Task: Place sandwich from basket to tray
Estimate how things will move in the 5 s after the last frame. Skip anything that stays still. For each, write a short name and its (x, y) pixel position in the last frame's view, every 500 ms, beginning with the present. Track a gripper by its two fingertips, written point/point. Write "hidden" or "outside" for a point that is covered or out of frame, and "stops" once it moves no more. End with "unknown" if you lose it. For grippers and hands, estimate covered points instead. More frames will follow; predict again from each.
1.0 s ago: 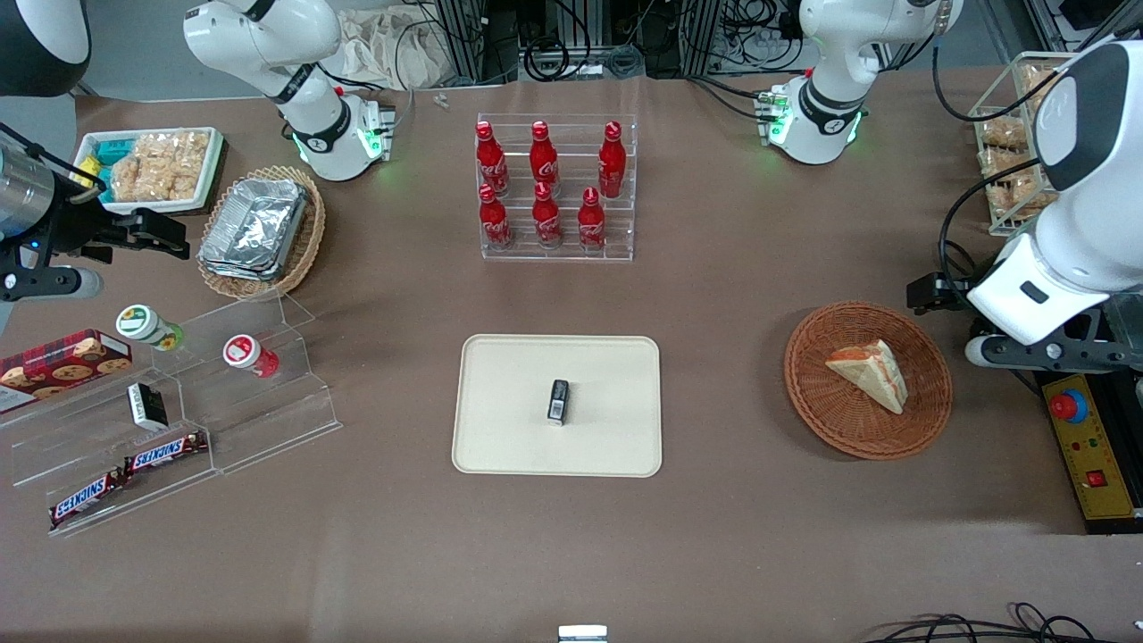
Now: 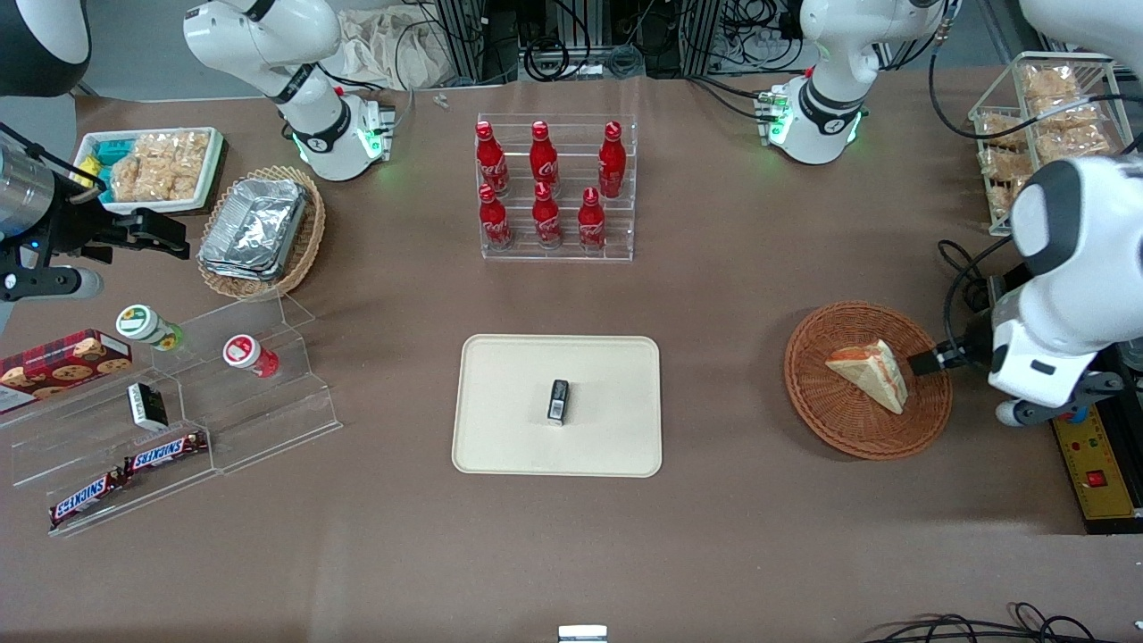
gripper: (923, 375)/(980, 354) (885, 396)/(921, 361) (881, 392)/(912, 357) (881, 389)/(910, 353) (869, 386)/(885, 364) (884, 387)/(894, 374) (905, 378)/(914, 369) (750, 370)/(763, 364) (656, 388)/(668, 387) (634, 402)/(644, 402) (624, 406)/(649, 406)

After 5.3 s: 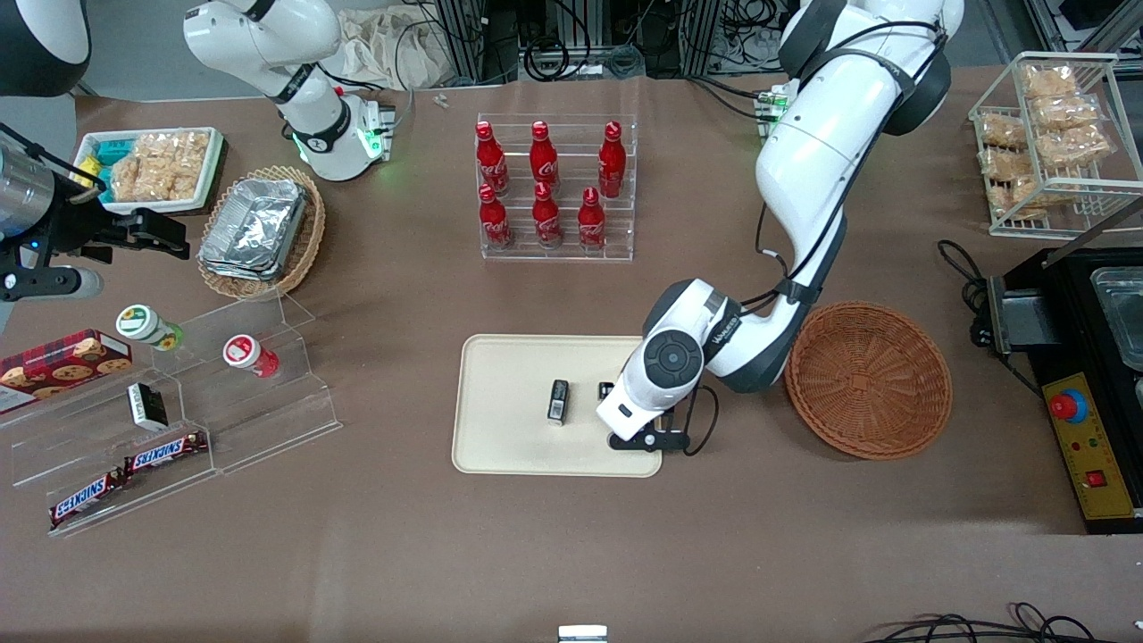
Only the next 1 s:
gripper: (615, 406)/(658, 406) (636, 407)/(689, 402) (722, 375)/(782, 362)

